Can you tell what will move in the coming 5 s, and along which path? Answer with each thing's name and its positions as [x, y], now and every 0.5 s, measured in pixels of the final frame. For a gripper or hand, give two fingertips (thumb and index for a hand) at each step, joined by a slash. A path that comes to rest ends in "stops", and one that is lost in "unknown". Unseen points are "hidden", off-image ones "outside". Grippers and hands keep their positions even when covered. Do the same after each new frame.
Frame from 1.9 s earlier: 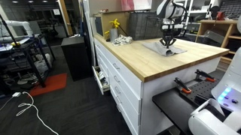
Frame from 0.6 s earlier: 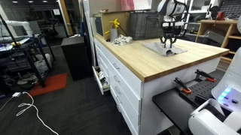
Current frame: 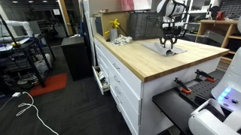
gripper: [172, 49]/[165, 49] [169, 50]/[168, 50] [169, 50]/[169, 50] [171, 46]/[171, 46] [176, 43]/[176, 43] [182, 43]/[182, 43] [186, 43]/[182, 44] [183, 40]/[173, 42] [171, 39]/[161, 40] [168, 40]/[159, 41] [162, 42]/[157, 42]

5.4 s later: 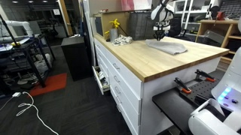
gripper: [159, 42]/[158, 42] [160, 40]/[160, 40] [160, 38]/[160, 38] [162, 37]/[161, 37] [165, 38]/[160, 38] [164, 35]/[156, 35] [165, 35]/[155, 35] [170, 39]/[160, 38] [176, 44]/[165, 43] [181, 46]/[170, 44] [180, 49]/[169, 47]

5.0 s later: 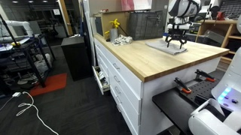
gripper: [180, 49]/[169, 47] [180, 49]/[169, 47] [184, 50]/[172, 48] [184, 51]/[173, 49] [187, 53]/[176, 50] [184, 53]/[175, 50] [181, 52]/[178, 51] [180, 51]/[179, 51] [181, 46]/[181, 46] [178, 41]/[177, 41] [174, 39]/[173, 39]

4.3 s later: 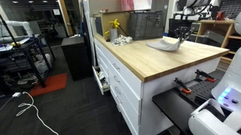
grey cloth: [165, 45] [165, 45] [166, 44] [165, 43] [164, 42] [162, 41] [161, 41] [160, 44] stops
white VR controller: hidden hidden [5, 113] [14, 98] [21, 90] [18, 88] [10, 87] hidden hidden hidden hidden
human hand: outside outside [1, 106]/[32, 116] [1, 80]/[45, 94] [14, 71]/[54, 83] [12, 74]/[45, 80] [4, 79]/[31, 79] outside outside outside outside
gripper: [180, 43]/[180, 43] [176, 39]/[175, 39] [172, 39]/[172, 39] [169, 38]/[168, 37] [165, 35]/[165, 35] [163, 34]/[163, 35] [159, 34]/[158, 34] [161, 32]/[156, 33] [167, 34]/[157, 36] [169, 38]/[159, 39] [169, 42]/[159, 41]

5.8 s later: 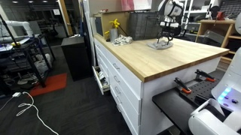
white VR controller: hidden hidden hidden hidden hidden [6, 121] [5, 112] [3, 102] [2, 93] [8, 94] [11, 98]
human hand: outside outside [0, 133]/[11, 131] [0, 128]/[16, 127] [1, 123]/[23, 122] [1, 117]/[30, 117] [1, 109]/[27, 108] [0, 101]/[25, 99] [0, 94]/[22, 90] [4, 90]/[31, 87] [7, 94]/[33, 89]
gripper: [167, 45]/[159, 43] [165, 46]/[161, 46] [163, 46]/[162, 46] [160, 41]/[160, 41] [160, 39]/[159, 39] [161, 39]/[160, 39] [161, 39]/[160, 39] [161, 39]/[161, 39] [160, 38]/[160, 38] [158, 35]/[158, 35] [157, 35]/[157, 35]

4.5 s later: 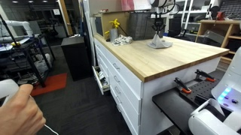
white VR controller: [8, 94] [11, 97] [11, 103] [10, 104] [8, 99] [8, 95] hidden hidden hidden hidden hidden
human hand: [4, 90]/[31, 87] [7, 93]/[33, 88] [8, 100]/[32, 94] [8, 100]/[30, 94] [6, 96]/[28, 89] [5, 93]/[27, 85] outside outside outside outside outside
gripper: [158, 35]/[158, 35] [158, 35]/[157, 35] [154, 35]/[153, 35] [153, 36]/[153, 36] [154, 35]/[154, 35] [154, 35]/[153, 35] [154, 35]/[153, 35] [155, 35]/[154, 35] [151, 34]/[151, 34] [151, 36]/[149, 36] [156, 34]/[149, 35]

